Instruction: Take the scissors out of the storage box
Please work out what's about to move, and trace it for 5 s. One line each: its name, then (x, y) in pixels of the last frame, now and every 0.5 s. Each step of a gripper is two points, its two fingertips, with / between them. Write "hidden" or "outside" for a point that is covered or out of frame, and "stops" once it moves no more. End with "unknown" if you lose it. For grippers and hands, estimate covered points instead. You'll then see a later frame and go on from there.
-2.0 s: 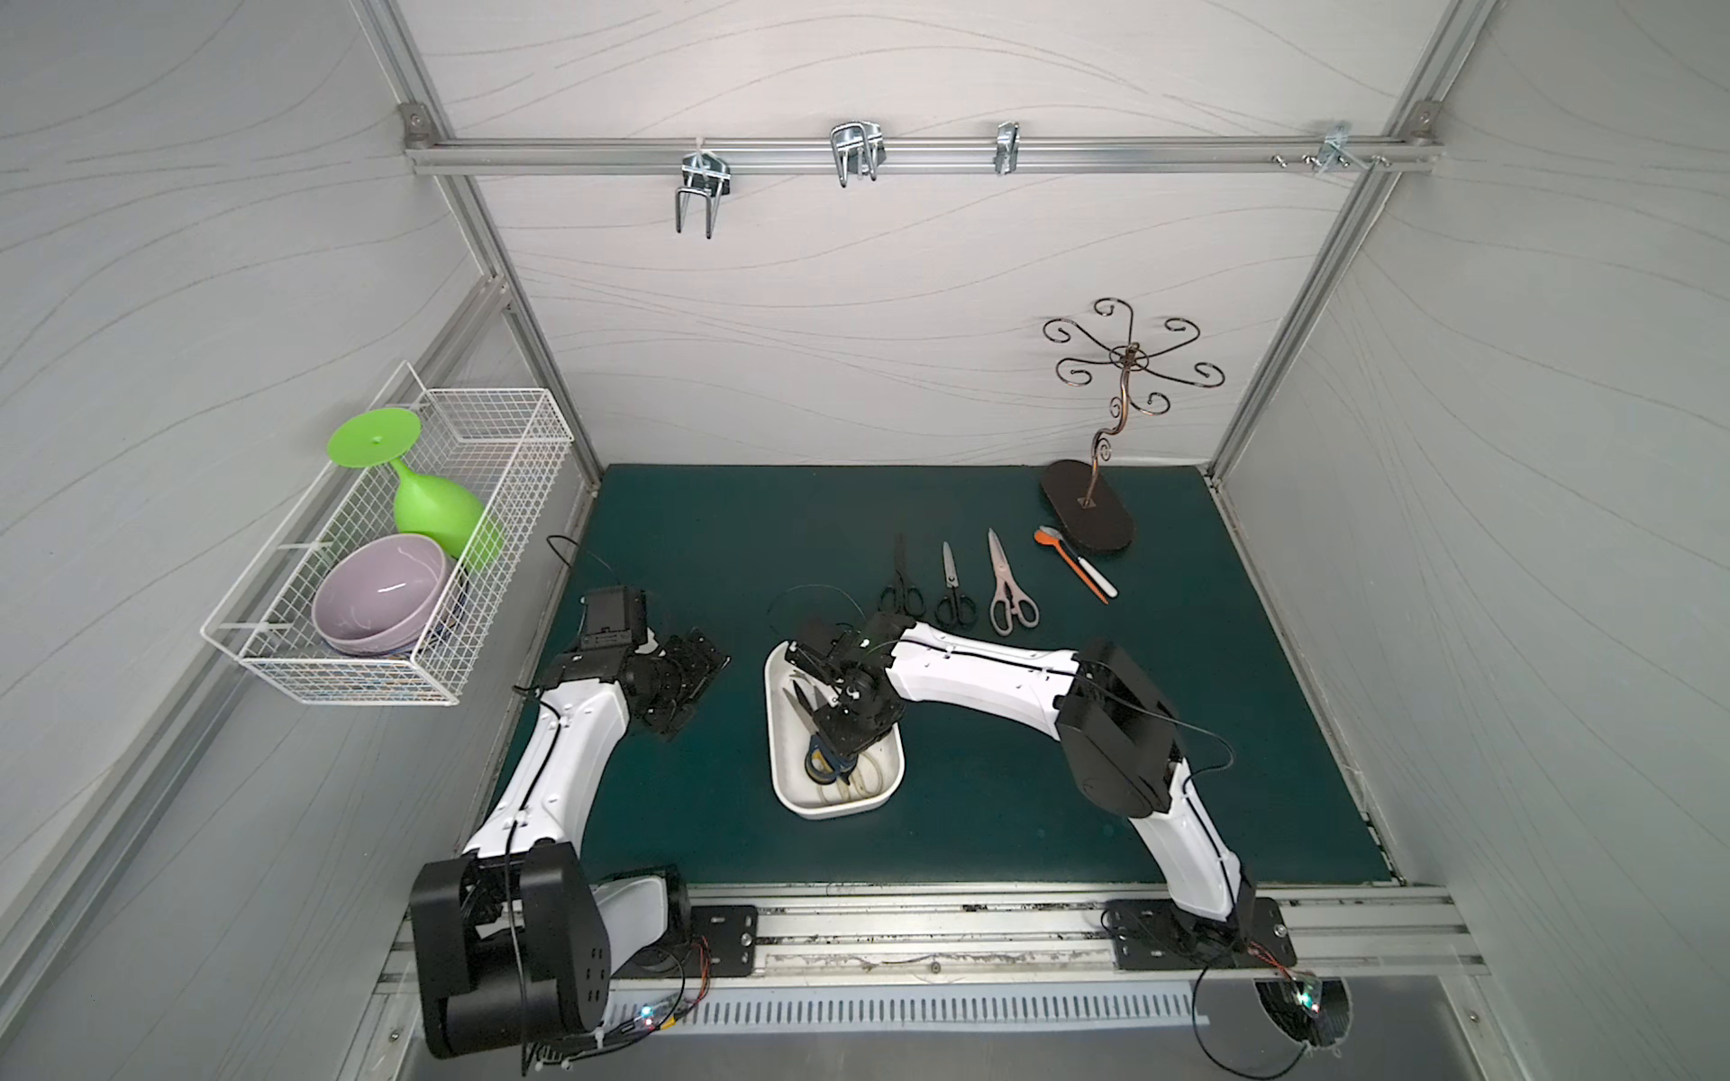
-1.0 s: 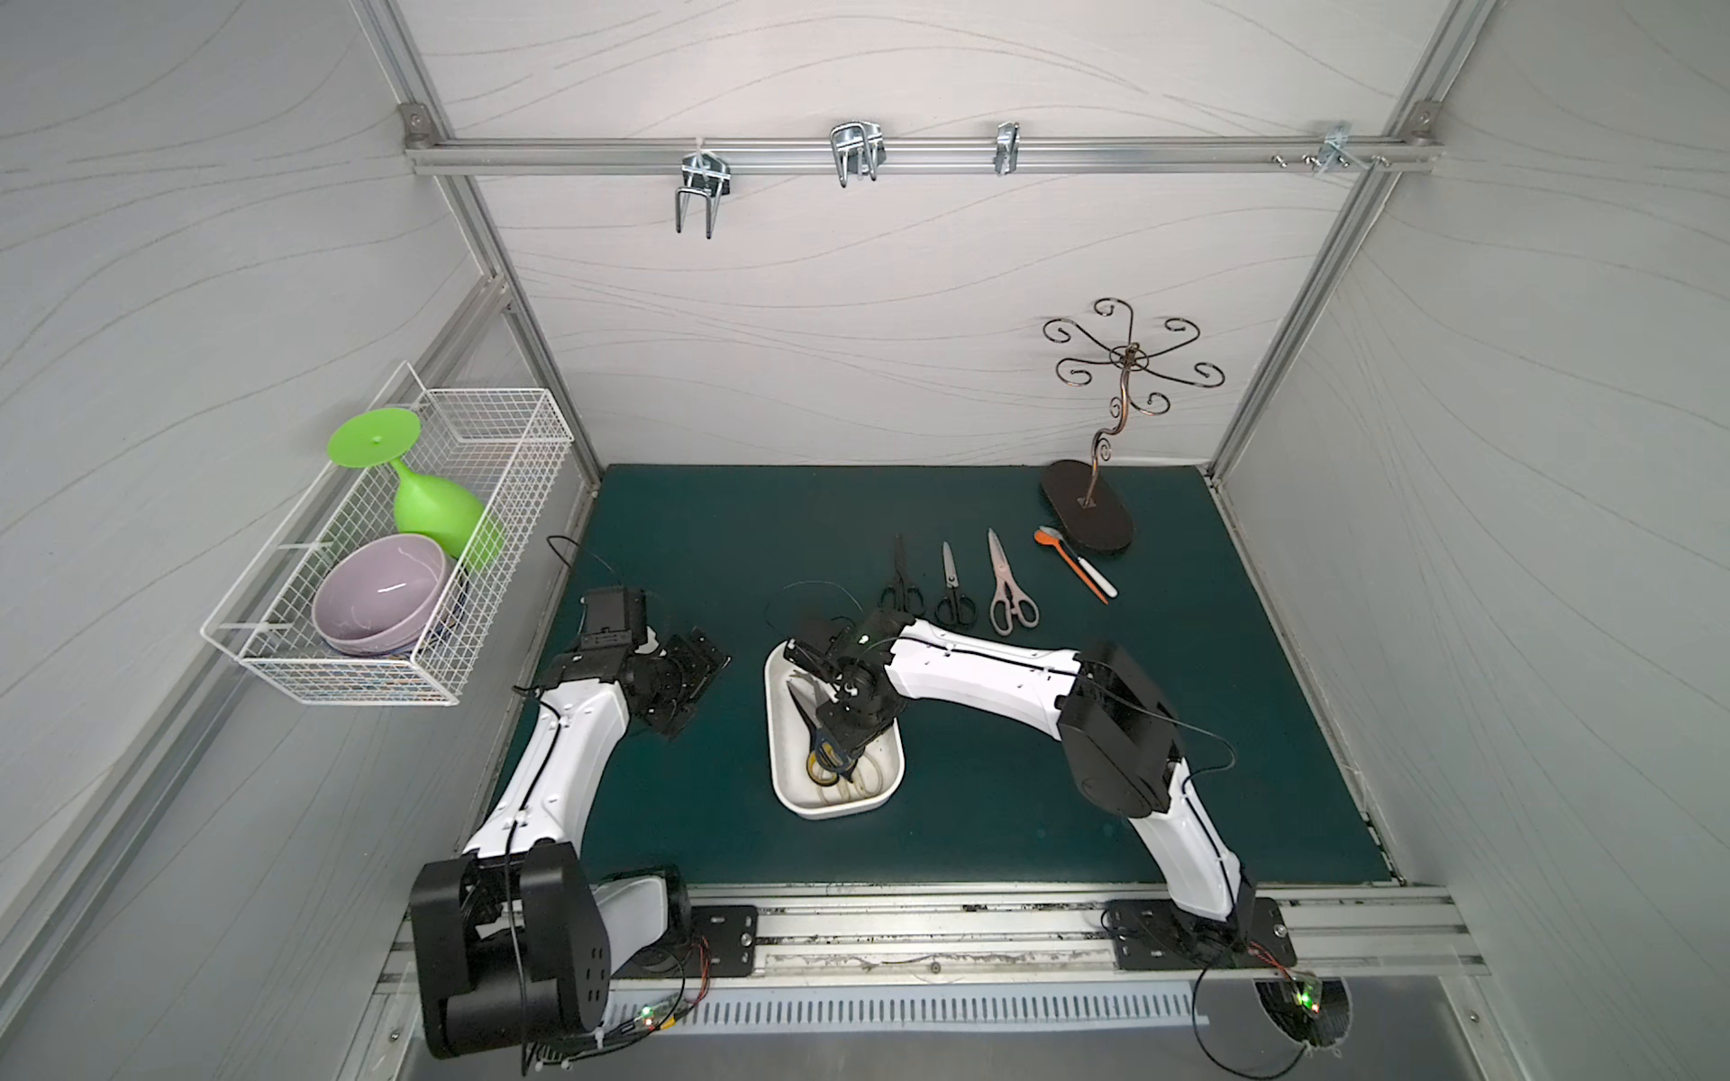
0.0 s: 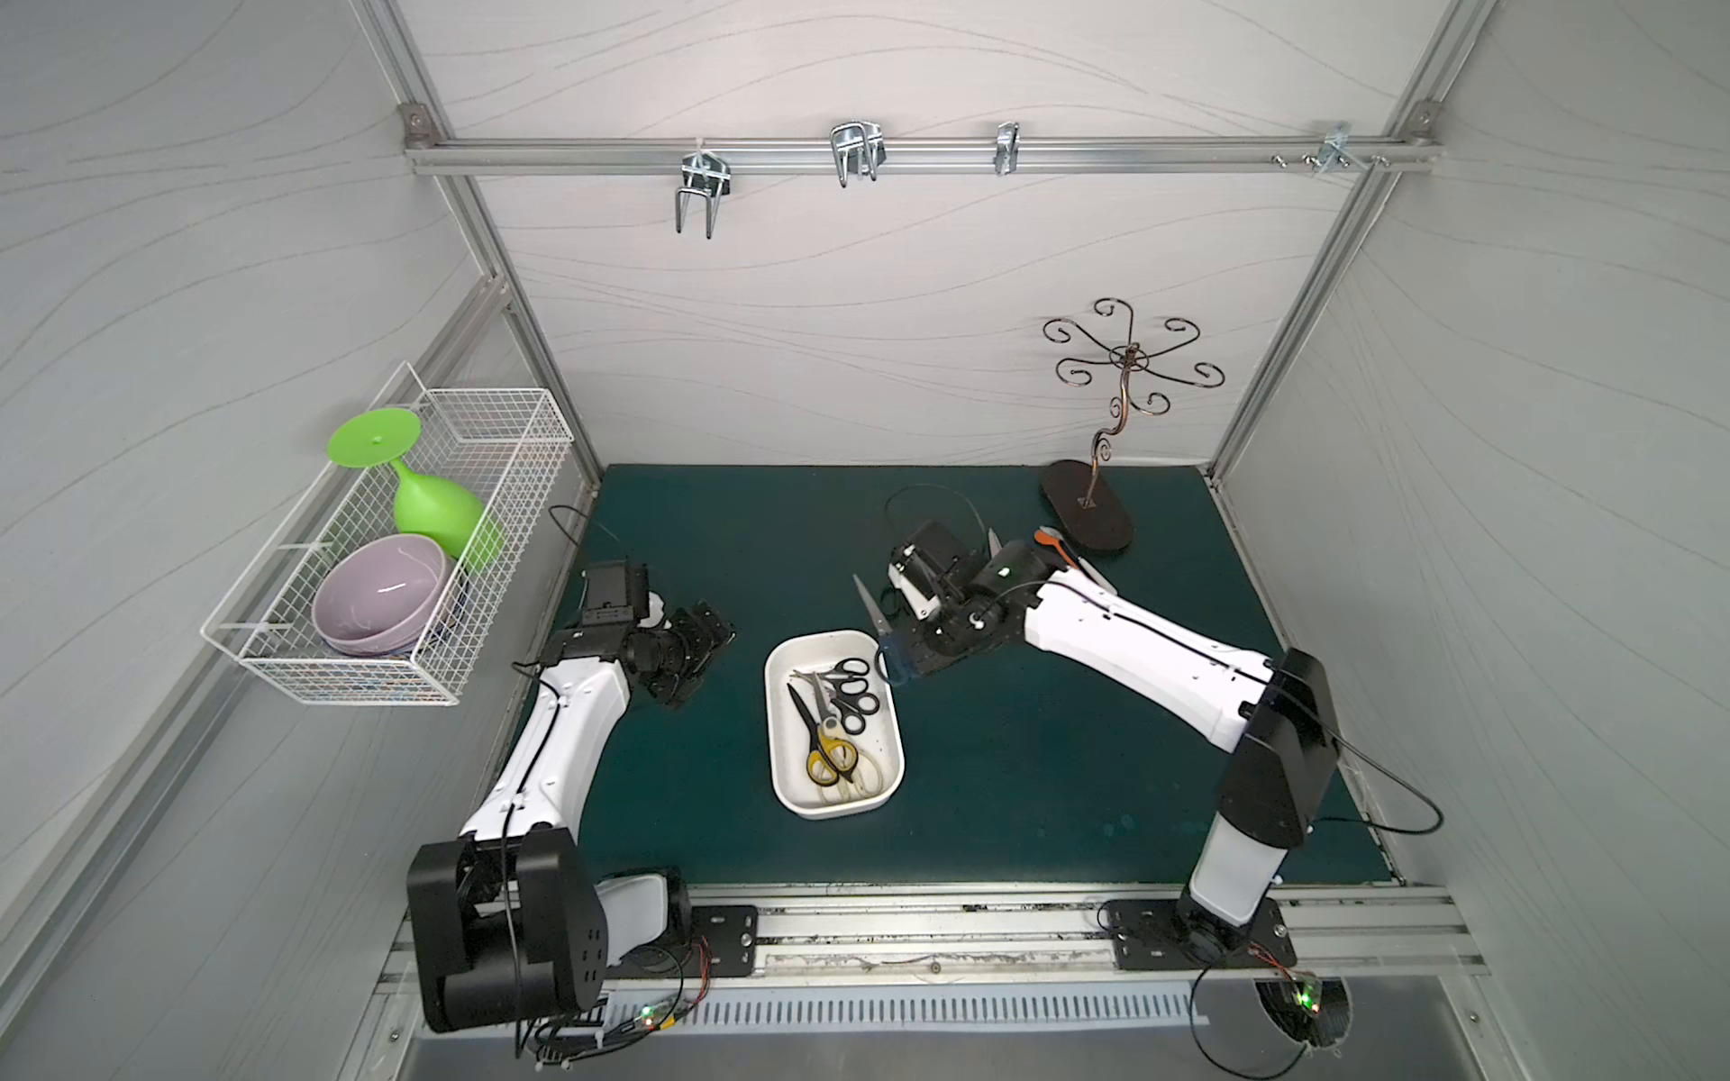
blue-handled scissors: (884, 635) (977, 624) (1071, 613) stops
left gripper: (719, 654)/(735, 630) (750, 654)/(768, 632) (781, 654)/(800, 635) (781, 654)/(800, 635) (781, 654)/(797, 635) (779, 654)/(795, 635) (774, 656)/(790, 639) (762, 676)/(778, 658) (757, 703)/(776, 682) (740, 704)/(758, 682) (735, 699)/(754, 677)
right gripper: (889, 654)/(903, 646) (981, 639)/(995, 634) (1073, 624)/(1087, 622) (1078, 622)/(1092, 619) (1076, 622)/(1089, 619) (1073, 614)/(1092, 612) (1077, 605)/(1099, 602) (1018, 600)/(1040, 596) (910, 689)/(929, 679) (856, 745)/(877, 735) (838, 756)/(860, 745)

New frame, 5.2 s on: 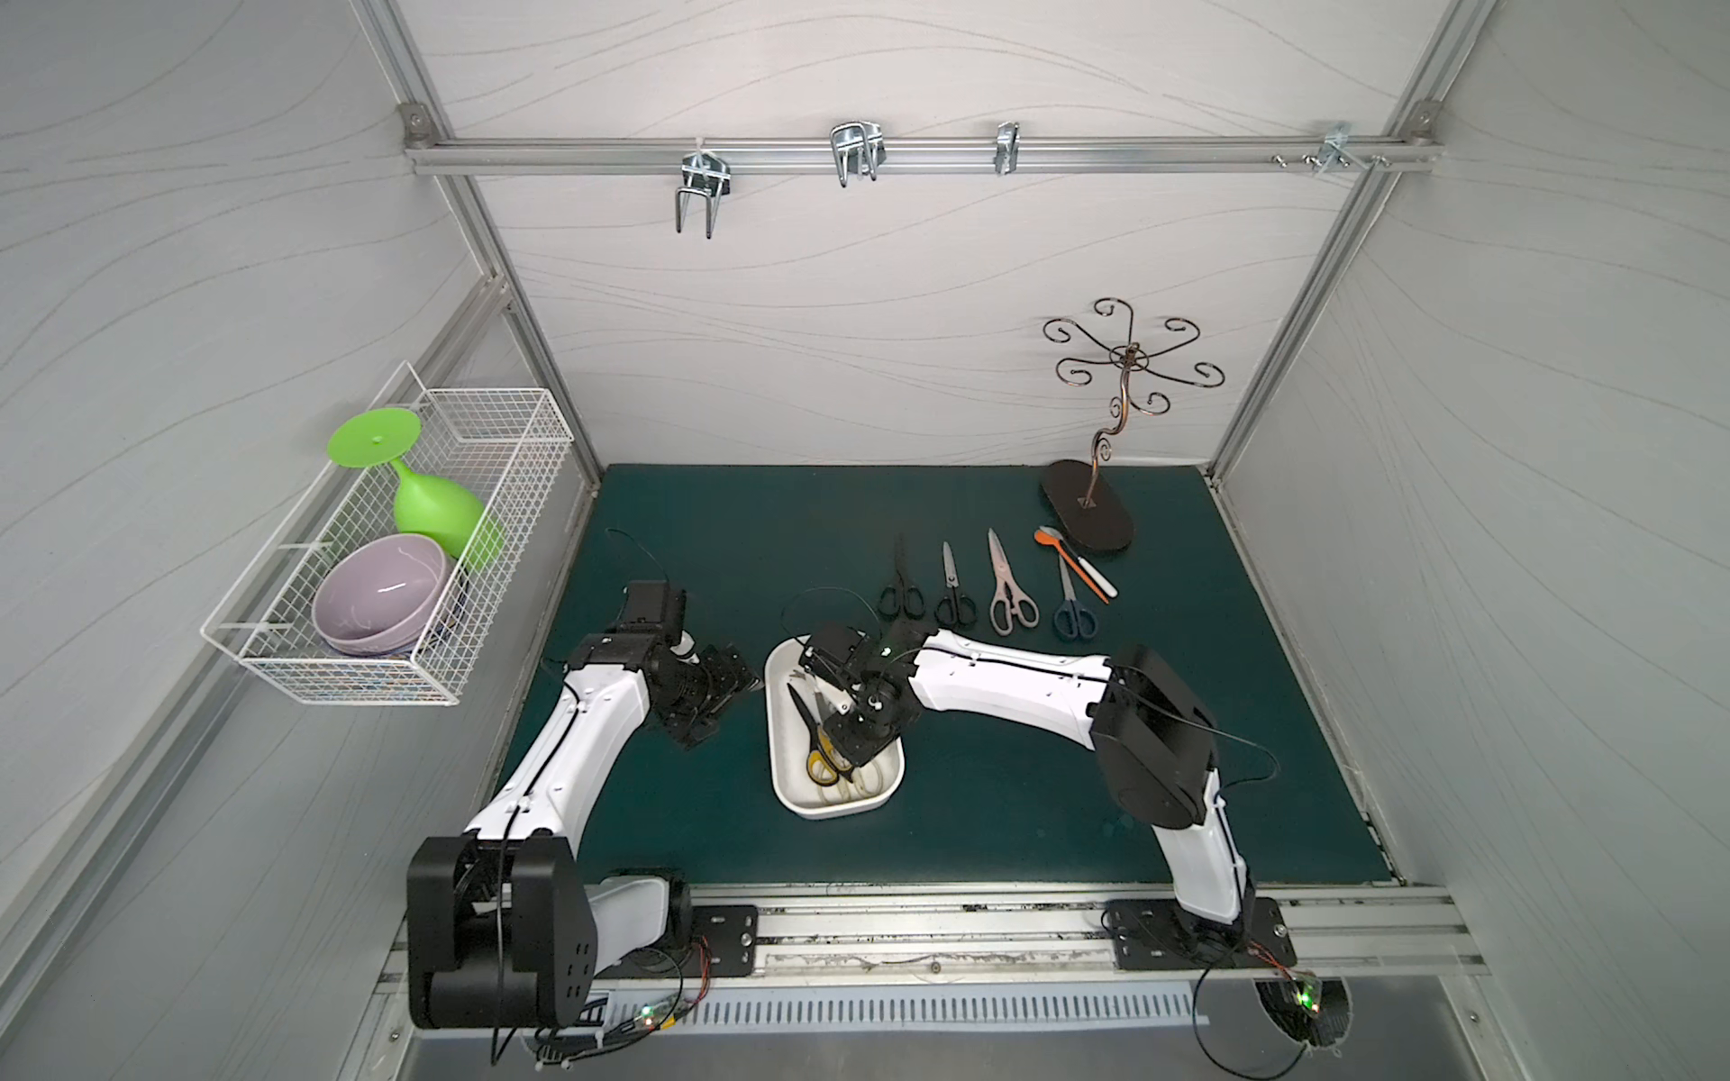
yellow and black scissors: (822, 740) (821, 741) (820, 742) (822, 740) (826, 731) (845, 716) (918, 676) (1000, 663) (1062, 688) (1071, 704) (1073, 714)
left gripper: (735, 697)/(754, 676) (727, 701)/(746, 679) (727, 703)/(746, 681) (727, 697)/(746, 676) (727, 688)/(746, 668) (733, 679)/(752, 660) (760, 667)/(779, 649) (779, 662)/(798, 645) stops
right gripper: (833, 757)/(854, 746) (825, 757)/(844, 747) (825, 755)/(840, 747) (825, 751)/(838, 743) (830, 744)/(844, 736) (850, 730)/(863, 722) (922, 689)/(935, 683) (1001, 678)/(1014, 673) (1060, 703)/(1074, 701) (1071, 716)/(1084, 713) (1071, 724)/(1084, 721)

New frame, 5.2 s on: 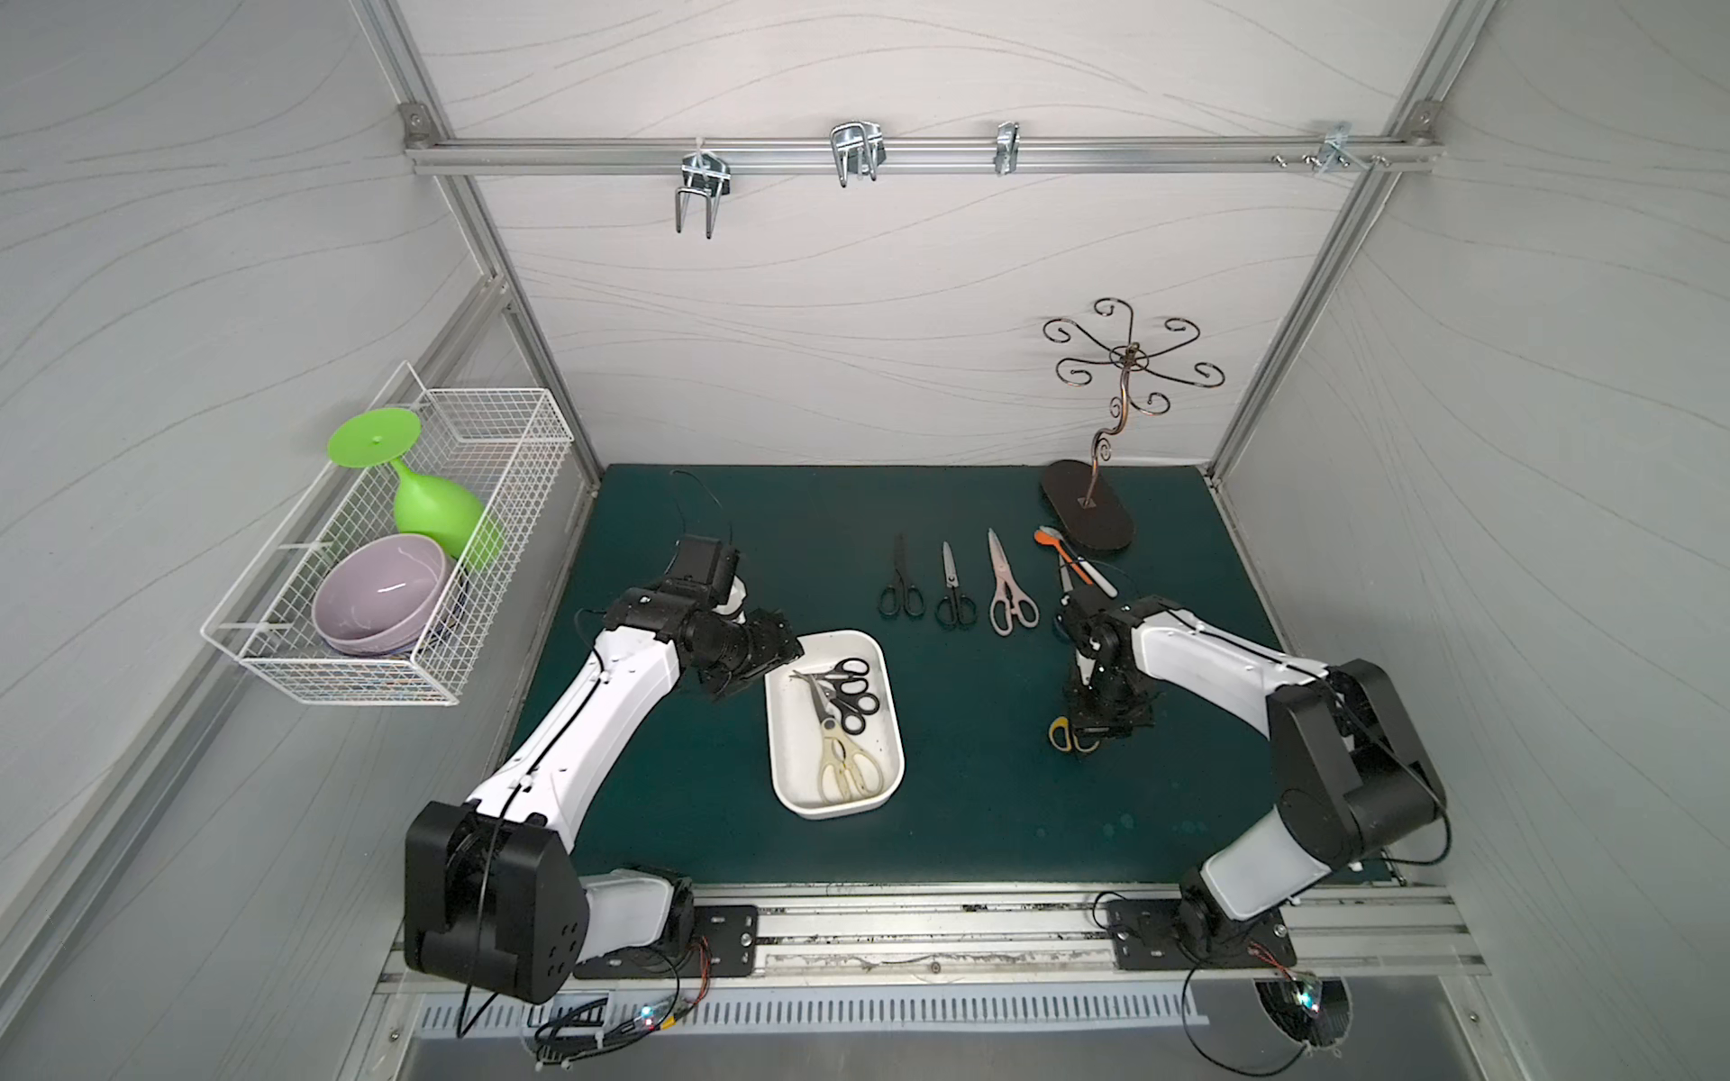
left gripper: (784, 665)/(803, 649) (784, 665)/(802, 649) (784, 665)/(800, 649) (764, 681)/(781, 662) (743, 696)/(762, 676) (737, 693)/(756, 671) (738, 685)/(757, 663) (746, 691)/(764, 672) (758, 704)/(774, 688) (770, 701)/(787, 685) (773, 698)/(789, 684)
right gripper: (1071, 727)/(1084, 724) (1071, 725)/(1087, 722) (1071, 722)/(1092, 719) (977, 736)/(999, 730) (884, 751)/(905, 741) (843, 760)/(864, 749) (841, 769)/(861, 758) (866, 733)/(885, 723) (902, 681)/(921, 673) (900, 696)/(921, 688) (870, 738)/(891, 730)

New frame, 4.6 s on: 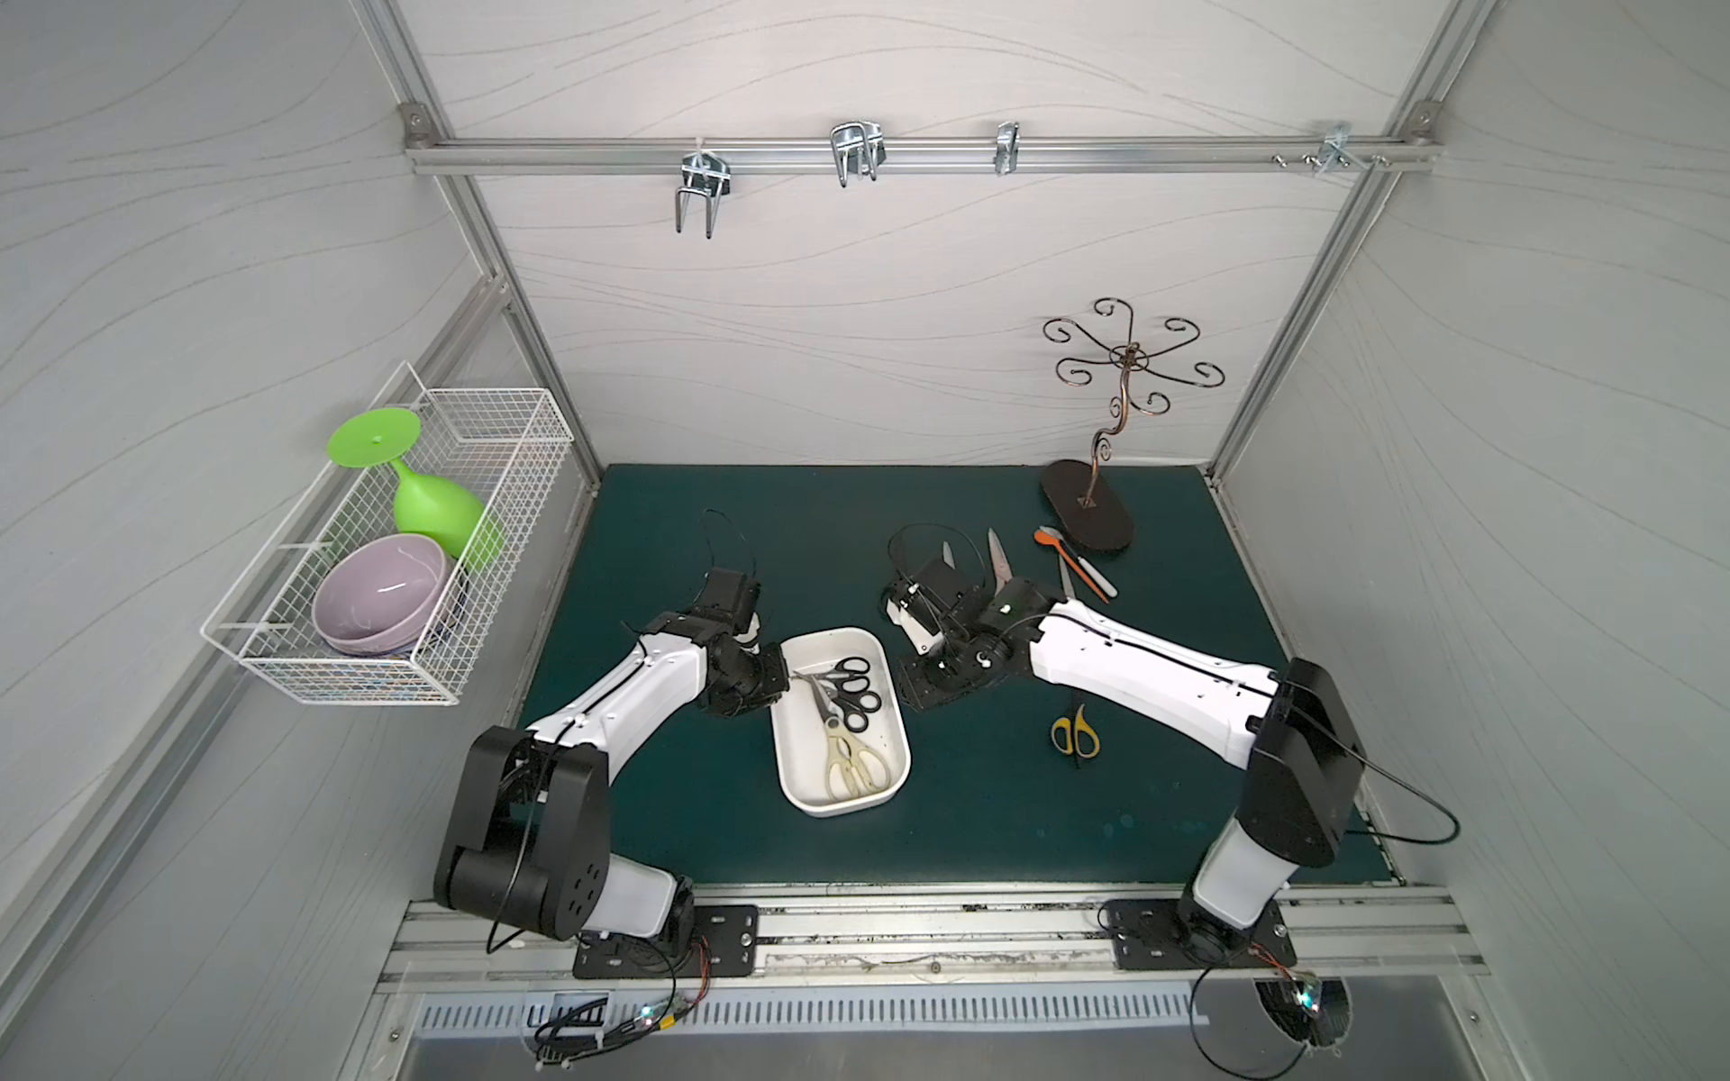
right gripper: (900, 697)/(922, 689) (862, 749)/(884, 740) (849, 764)/(870, 754) (843, 768)/(865, 757) (835, 768)/(857, 757) (835, 765)/(857, 754) (833, 767)/(855, 756) (833, 768)/(853, 757) (832, 765)/(848, 756) (833, 759)/(846, 750) (840, 747)/(853, 739)

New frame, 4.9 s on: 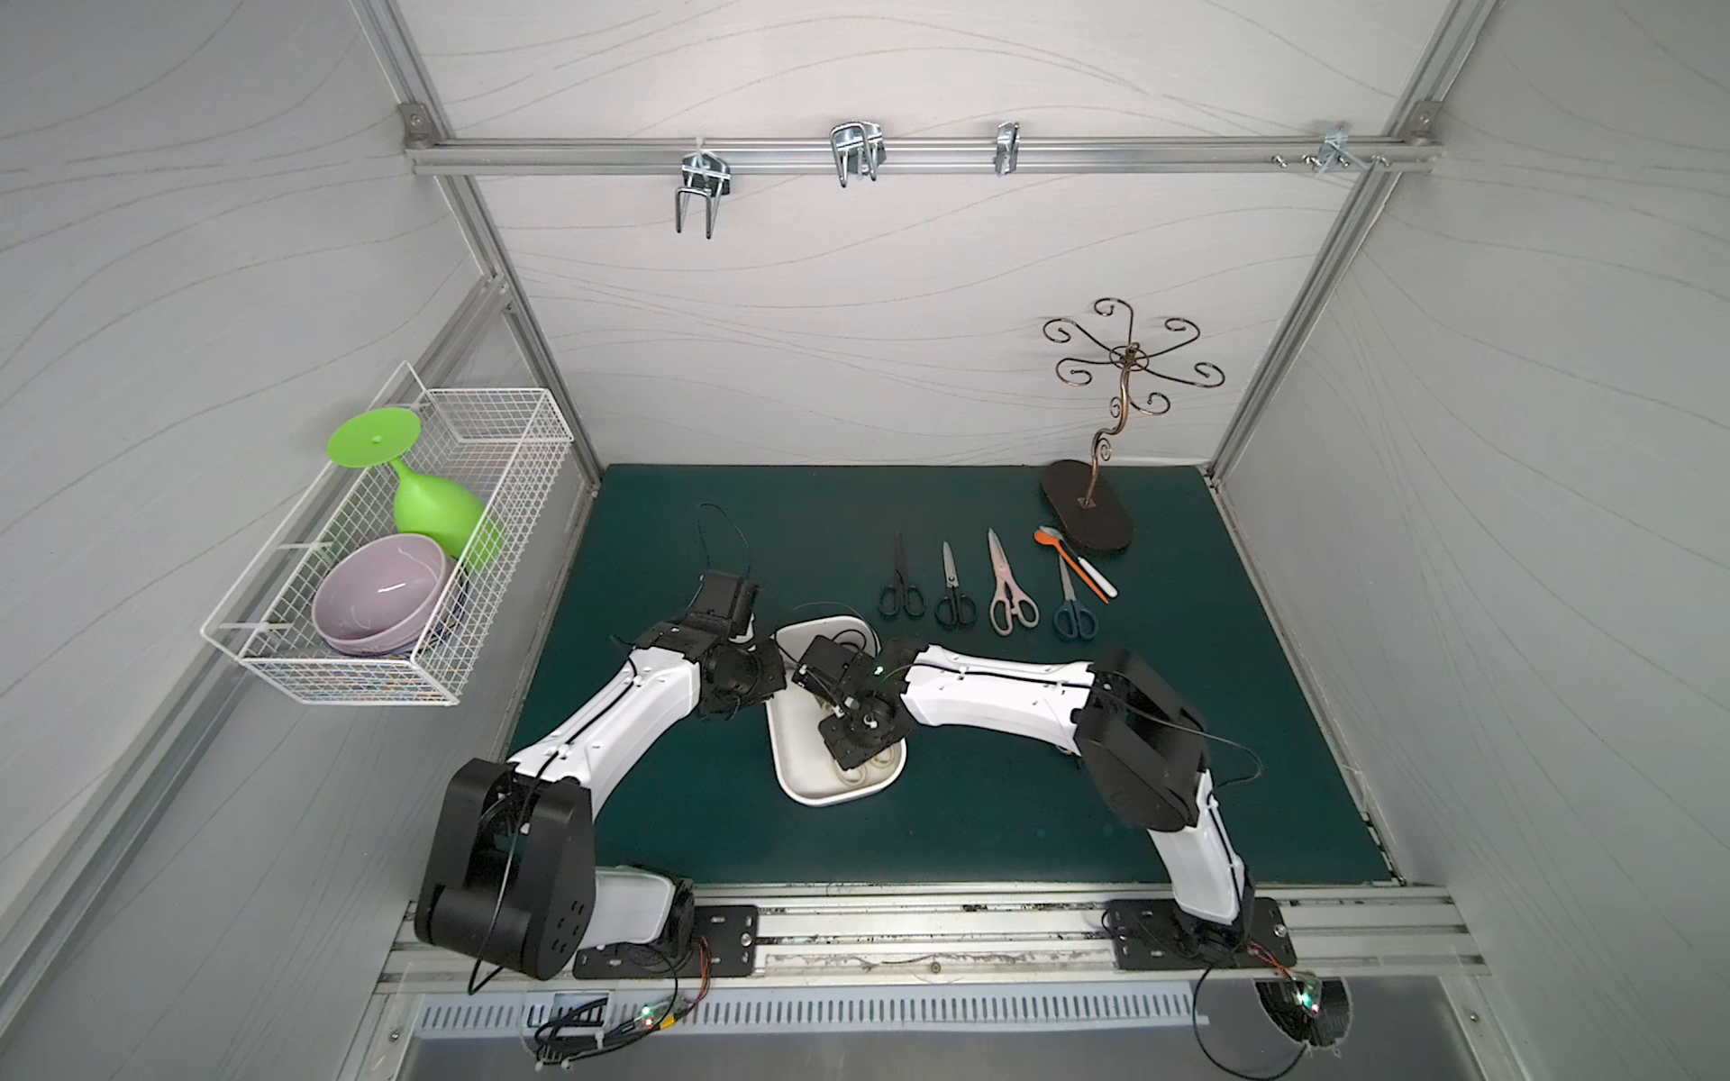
cream-handled scissors: (846, 732) (852, 711) (854, 692) (873, 660) (958, 683) (1012, 715) (1013, 740) stops
left gripper: (770, 692)/(787, 681) (773, 692)/(789, 681) (773, 692)/(789, 681) (772, 689)/(788, 678) (766, 669)/(782, 655) (762, 657)/(778, 640) (761, 657)/(777, 640) (758, 658)/(774, 642) (757, 659)/(773, 643) (750, 659)/(766, 641) (721, 696)/(737, 673)
right gripper: (838, 751)/(852, 743) (846, 730)/(860, 722) (849, 711)/(862, 703) (873, 684)/(886, 676) (954, 704)/(968, 699) (1006, 732)/(1019, 730) (1005, 755)/(1019, 752) (1001, 758)/(1015, 755) (992, 751)/(1016, 749) (985, 704)/(1010, 701) (900, 690)/(922, 683)

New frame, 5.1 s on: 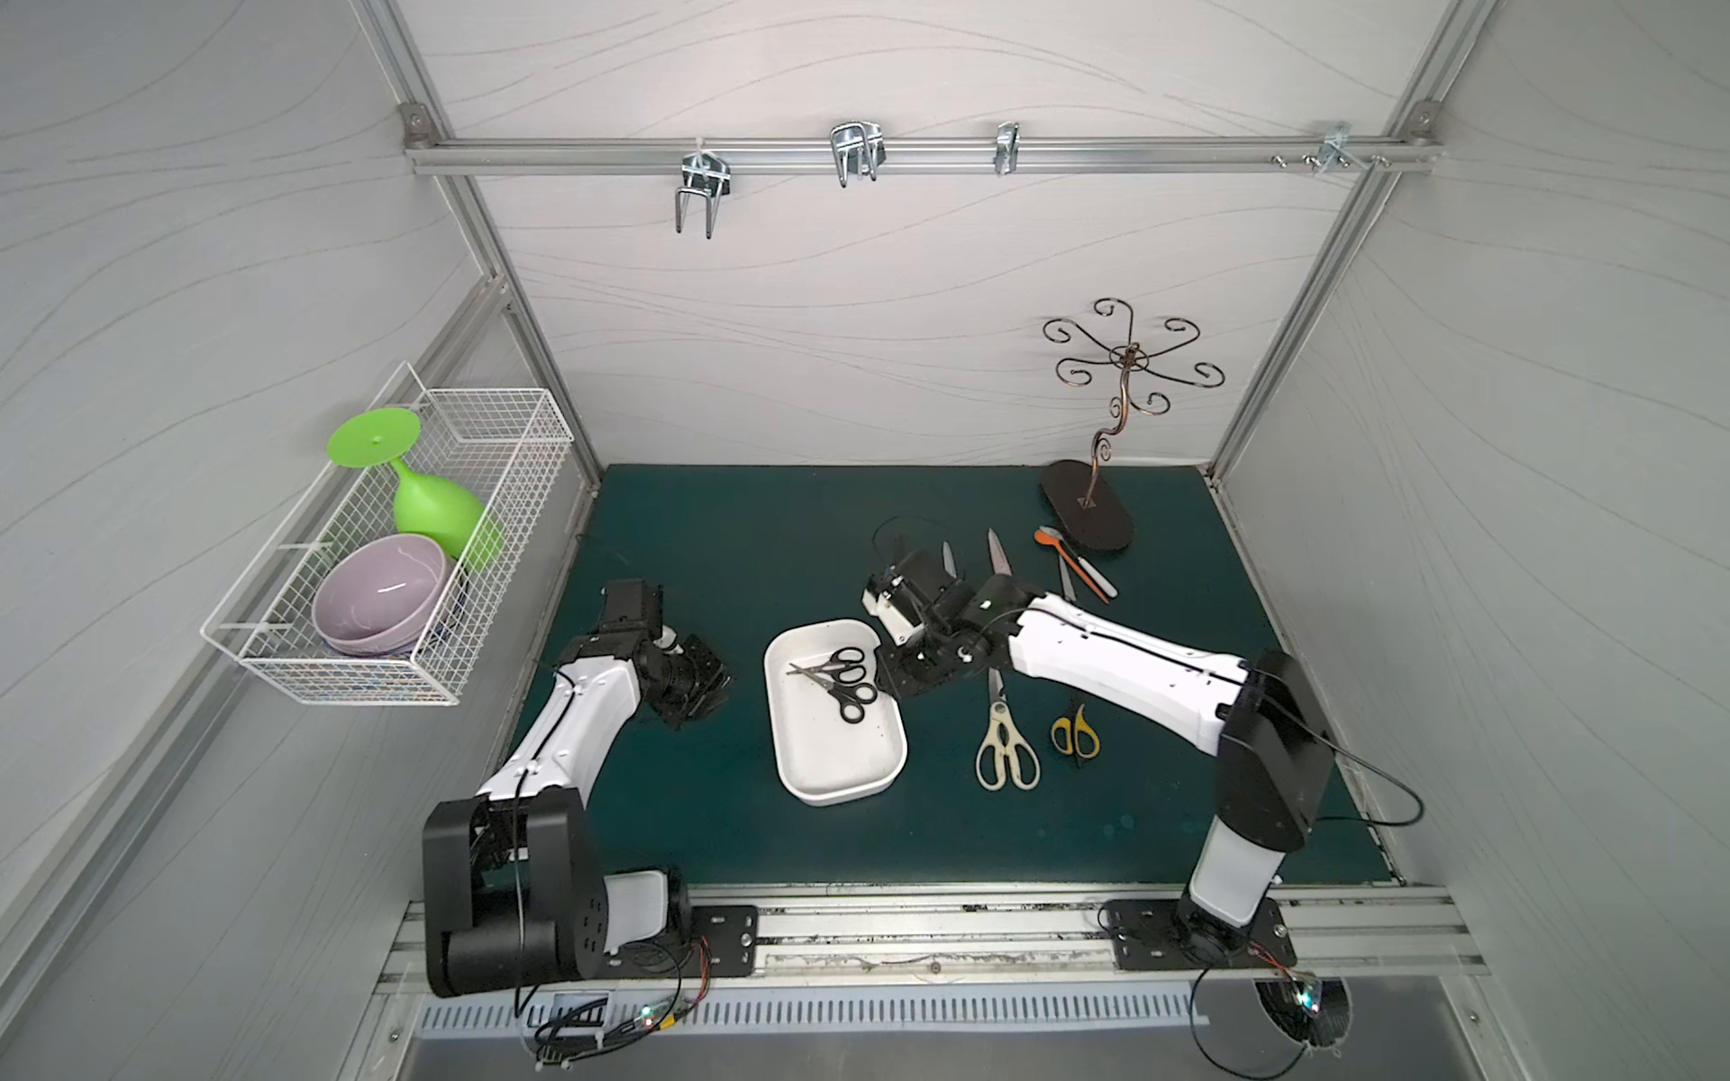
small black scissors: (843, 692) (843, 692) (843, 692) hidden hidden hidden hidden (845, 689) (881, 688) (917, 687) (938, 686)
right gripper: (878, 689)/(900, 681) (833, 719)/(854, 708) (824, 719)/(845, 708) (822, 720)/(842, 709) (822, 721)/(840, 710) (823, 718)/(840, 709) (824, 716)/(839, 707) (832, 713)/(846, 705) (870, 710)/(883, 704) (907, 707)/(921, 703) (930, 705)/(943, 703)

